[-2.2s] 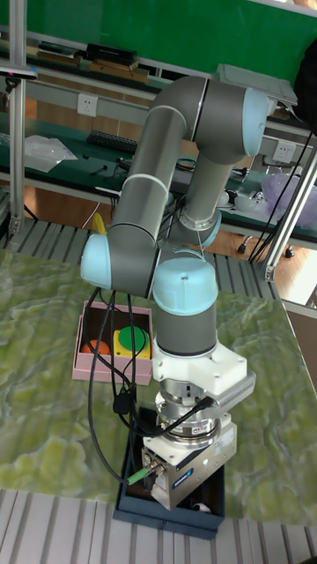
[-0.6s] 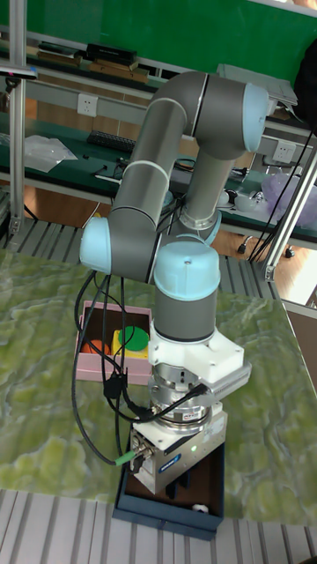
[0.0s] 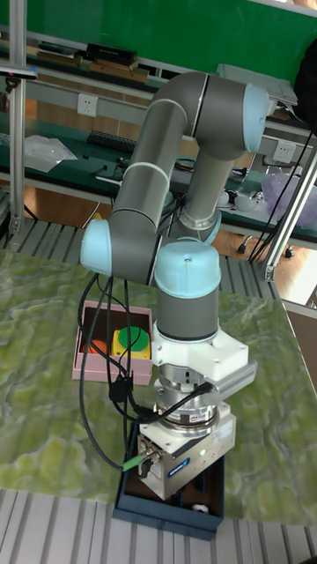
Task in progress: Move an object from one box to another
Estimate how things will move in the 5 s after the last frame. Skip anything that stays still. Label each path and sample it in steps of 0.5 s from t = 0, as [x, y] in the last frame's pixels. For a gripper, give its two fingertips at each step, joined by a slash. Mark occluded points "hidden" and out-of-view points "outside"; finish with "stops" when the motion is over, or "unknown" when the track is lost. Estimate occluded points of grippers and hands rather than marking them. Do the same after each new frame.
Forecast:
small soccer ball: [200, 514] [201, 515] [202, 516] [204, 516] [207, 518] [209, 516] [206, 507] [191, 488] [176, 470] [172, 451] [174, 435]
dark blue box: [171, 475] [173, 476] [174, 477] [176, 478] [180, 478] stops
robot gripper: [177, 507]/[200, 491] [182, 511]/[205, 496] [188, 516]/[210, 501] [191, 518]/[212, 504] [195, 519]/[214, 508] [197, 517]/[214, 507] [194, 507]/[211, 499] [179, 490]/[198, 481] [164, 472]/[184, 464] [159, 454]/[180, 446] [161, 438]/[183, 430]

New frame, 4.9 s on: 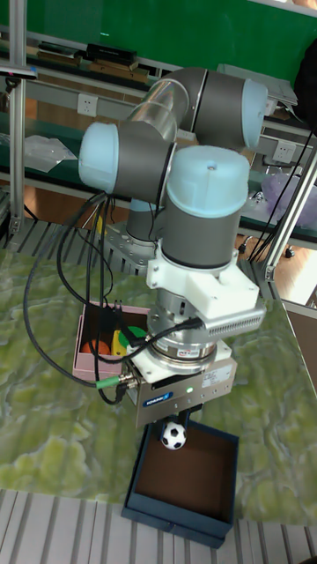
small soccer ball: [173, 436] [177, 429] [181, 421] [180, 418] [177, 415] [177, 414] [177, 412] [178, 411] [171, 396] [161, 378] [152, 360]
robot gripper: [160, 439]/[182, 431] [164, 432]/[187, 424] [169, 425]/[191, 418] [168, 421]/[190, 414] [165, 419]/[188, 411] [165, 417]/[187, 410] [165, 416]/[188, 409] [165, 414]/[189, 408] [158, 399]/[181, 393] [149, 381]/[171, 376] [140, 362]/[162, 358]

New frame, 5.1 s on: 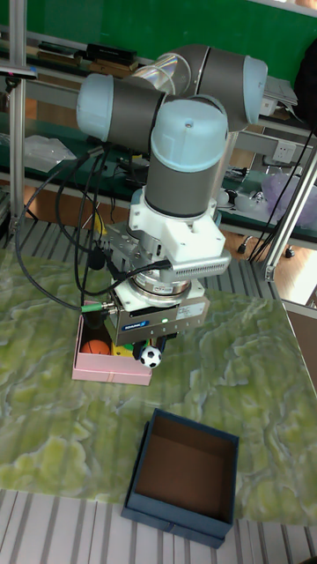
small soccer ball: [151, 357] [143, 353] [131, 341] [113, 317] [107, 321] [105, 332] [103, 343] stops
robot gripper: [138, 359]/[160, 354] [130, 354]/[152, 350] [119, 342]/[140, 338] [102, 318]/[122, 315] [99, 315]/[121, 312] [98, 319]/[124, 315] [97, 322]/[127, 318] [103, 332]/[127, 329] [108, 341]/[127, 340] [113, 350]/[127, 351] [113, 354]/[125, 355]

